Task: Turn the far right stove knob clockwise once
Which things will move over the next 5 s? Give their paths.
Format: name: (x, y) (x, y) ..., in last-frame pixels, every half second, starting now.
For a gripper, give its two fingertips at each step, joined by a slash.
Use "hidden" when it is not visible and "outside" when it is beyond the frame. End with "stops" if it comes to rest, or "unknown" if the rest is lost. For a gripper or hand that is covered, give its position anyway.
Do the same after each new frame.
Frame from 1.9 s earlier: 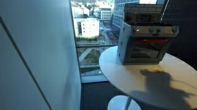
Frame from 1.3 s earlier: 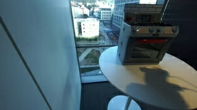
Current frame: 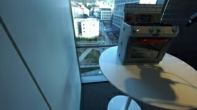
black robot gripper: (187, 26)/(196, 30) (182, 25)/(193, 30) (177, 25)/(188, 29) (173, 25)/(184, 29) (173, 27)/(180, 30) (173, 29)/(177, 30) (173, 29)/(176, 30) (173, 29)/(176, 30) (173, 29)/(175, 30) (173, 29)/(175, 30) (174, 26)/(177, 30)

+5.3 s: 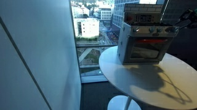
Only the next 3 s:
black robot gripper: (175, 24)/(179, 29) (179, 24)/(187, 30) (183, 25)/(194, 31) (191, 24)/(196, 31) outside outside outside

